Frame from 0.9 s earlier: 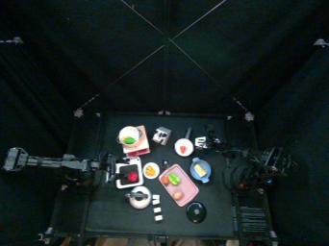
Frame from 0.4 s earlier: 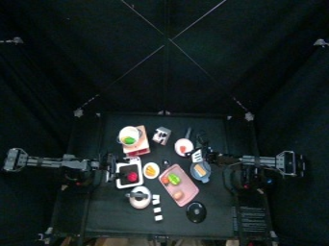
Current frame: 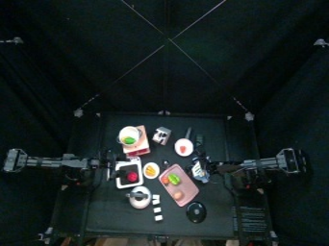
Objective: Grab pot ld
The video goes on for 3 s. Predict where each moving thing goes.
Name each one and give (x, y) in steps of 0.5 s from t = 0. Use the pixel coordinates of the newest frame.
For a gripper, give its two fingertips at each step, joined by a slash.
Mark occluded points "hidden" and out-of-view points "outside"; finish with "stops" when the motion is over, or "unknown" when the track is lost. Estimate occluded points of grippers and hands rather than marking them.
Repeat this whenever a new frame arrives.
robot's left gripper: (130, 161)/(130, 172) (130, 155)/(131, 166) (130, 155)/(131, 166) (129, 157)/(130, 168) (130, 163)/(130, 174) stops
robot's right gripper: (183, 168)/(190, 163) (184, 176)/(191, 171) (191, 199)/(198, 192) (193, 211)/(202, 203) (194, 214)/(202, 206) (193, 216)/(201, 208) (194, 216)/(201, 209)

